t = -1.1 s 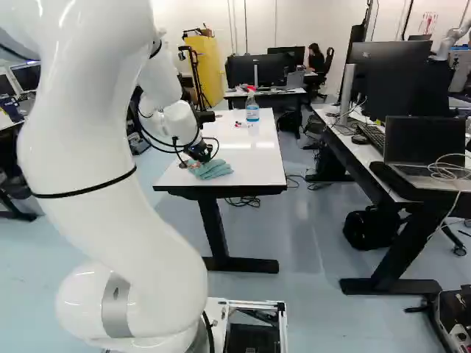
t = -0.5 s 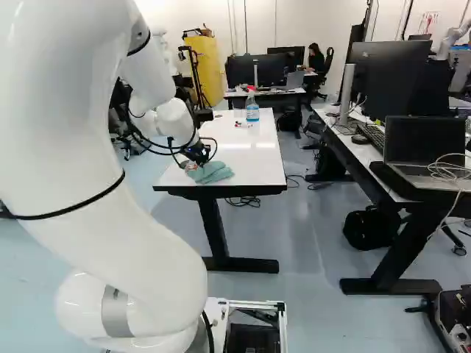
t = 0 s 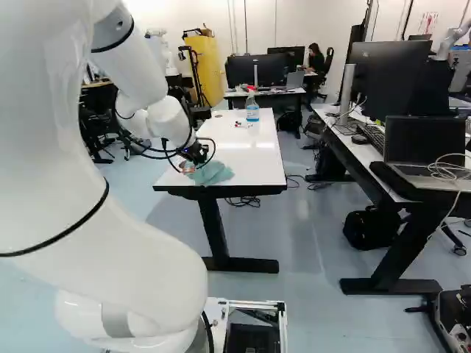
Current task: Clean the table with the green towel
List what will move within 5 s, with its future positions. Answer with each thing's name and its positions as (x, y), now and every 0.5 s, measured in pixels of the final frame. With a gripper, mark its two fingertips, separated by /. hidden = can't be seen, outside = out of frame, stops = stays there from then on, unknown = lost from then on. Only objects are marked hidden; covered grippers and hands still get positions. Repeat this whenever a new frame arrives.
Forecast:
green towel: (209, 172) (209, 173) (211, 172) (216, 166) (225, 160) (237, 160) (248, 161) (254, 165) (258, 168) stops
robot's right gripper: (205, 165)/(206, 165) (205, 167)/(207, 167) (211, 166)/(212, 165) (222, 157)/(223, 157) (233, 150)/(235, 150) (245, 149)/(247, 149) (258, 148)/(259, 148) (254, 146)/(274, 149) (241, 141)/(279, 145) (229, 137)/(267, 140) (216, 138)/(254, 140)

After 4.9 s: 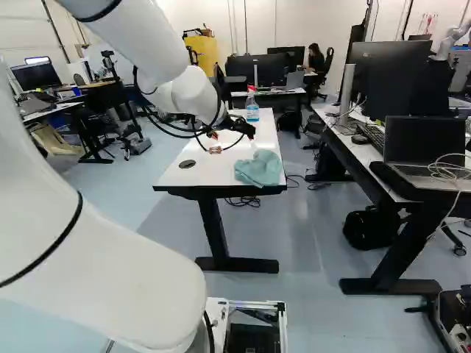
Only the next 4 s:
robot's right gripper: (219, 138)/(257, 140) (214, 139)/(252, 140) (213, 141)/(251, 142) (211, 146)/(249, 147) (208, 154)/(245, 154) (203, 161)/(241, 161) (200, 166)/(239, 166) (198, 169)/(238, 169) unknown

